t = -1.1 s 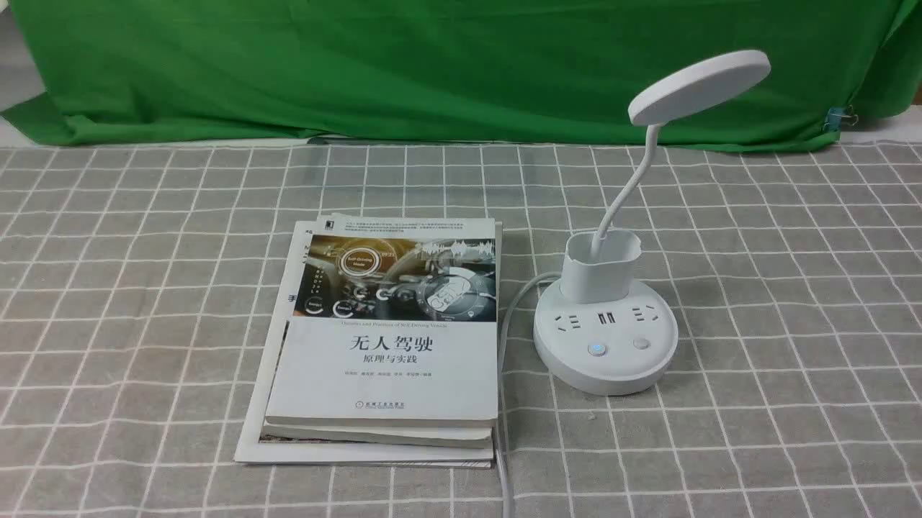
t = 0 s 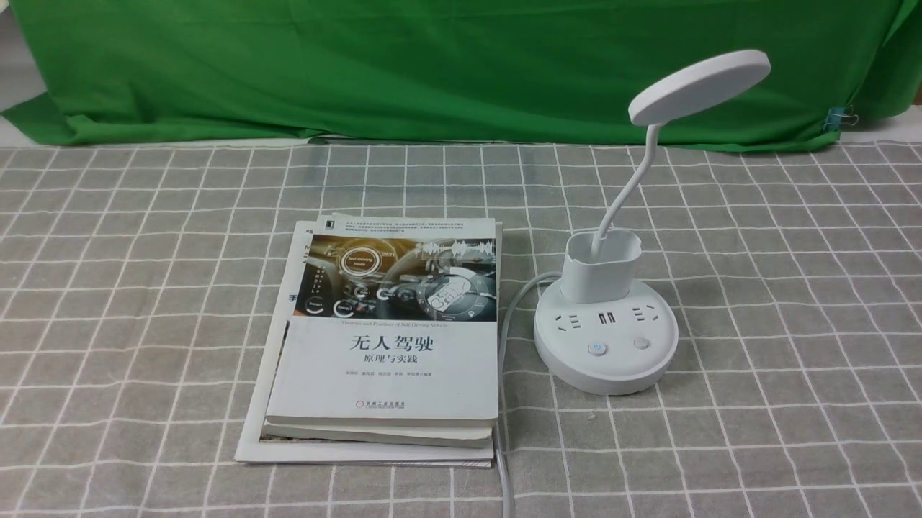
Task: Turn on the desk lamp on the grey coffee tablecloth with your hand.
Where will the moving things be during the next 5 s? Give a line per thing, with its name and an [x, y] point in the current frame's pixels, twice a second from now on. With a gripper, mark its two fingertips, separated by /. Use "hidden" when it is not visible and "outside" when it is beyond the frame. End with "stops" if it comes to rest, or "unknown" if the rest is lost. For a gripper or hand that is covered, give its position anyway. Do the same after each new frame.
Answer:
black robot gripper: outside outside outside [702, 357]/[694, 335] [647, 342]/[639, 321] [633, 334]/[624, 314] [630, 328]/[621, 307] [625, 334]/[617, 313] [619, 339]/[612, 319] [685, 376]/[680, 353] [777, 423]/[774, 397]

